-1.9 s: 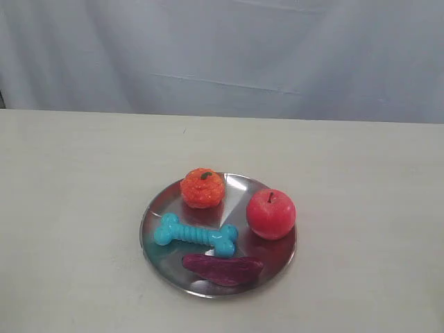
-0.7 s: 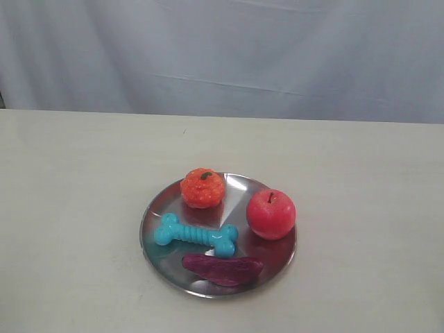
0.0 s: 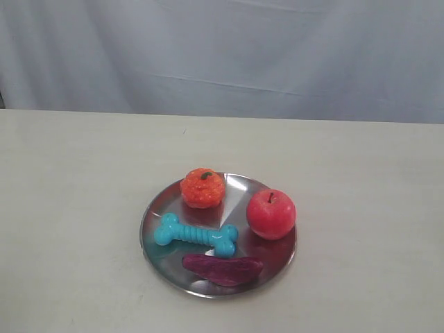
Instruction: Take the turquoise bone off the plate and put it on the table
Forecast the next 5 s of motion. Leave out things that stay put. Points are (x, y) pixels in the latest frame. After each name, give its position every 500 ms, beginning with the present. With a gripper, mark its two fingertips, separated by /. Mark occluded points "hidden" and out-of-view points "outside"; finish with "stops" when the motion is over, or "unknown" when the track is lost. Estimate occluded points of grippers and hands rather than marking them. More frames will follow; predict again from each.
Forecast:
turquoise toy bone: (196, 234) (196, 234) (196, 234) (196, 234) (196, 234) (196, 234) (196, 234) (196, 234) (196, 234) (196, 235) (190, 213)
robot's right gripper: outside outside (400, 186)/(400, 186) (281, 186)/(281, 186) (219, 180)/(219, 180) (213, 210)/(213, 210) (201, 222)/(208, 209) (197, 233)/(208, 207) (198, 247)/(208, 221) (197, 255)/(207, 229) (196, 241)/(203, 225)

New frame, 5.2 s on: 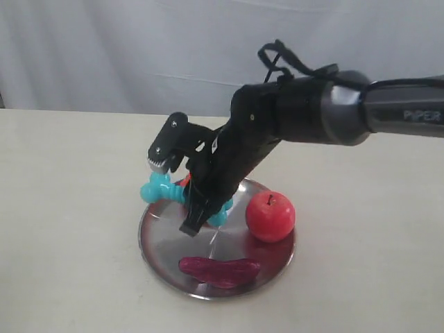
turquoise toy bone: (186, 198) (345, 155) (348, 208) (328, 226) (342, 228) (338, 232) (337, 235) (338, 237) (334, 240) stops
robot's right gripper: (190, 211)/(198, 195) (336, 168)/(358, 162) (341, 216)/(363, 215) (322, 234)/(341, 232) (334, 235)/(354, 234) (330, 241)/(349, 240) (330, 243)/(350, 243) (331, 244)/(350, 244) (319, 244)/(362, 244) (331, 217)/(379, 219) (358, 174)/(420, 179)

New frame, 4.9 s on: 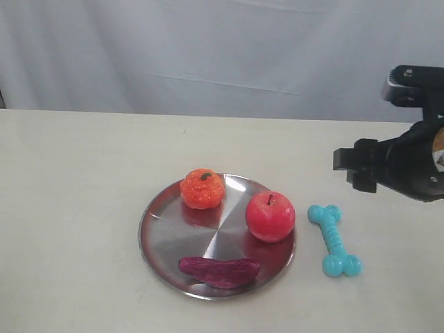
robot's right gripper: (353, 172)/(411, 178) (400, 198)/(406, 197) (416, 185)/(417, 185) outside outside outside outside (437, 292)/(437, 291) stops

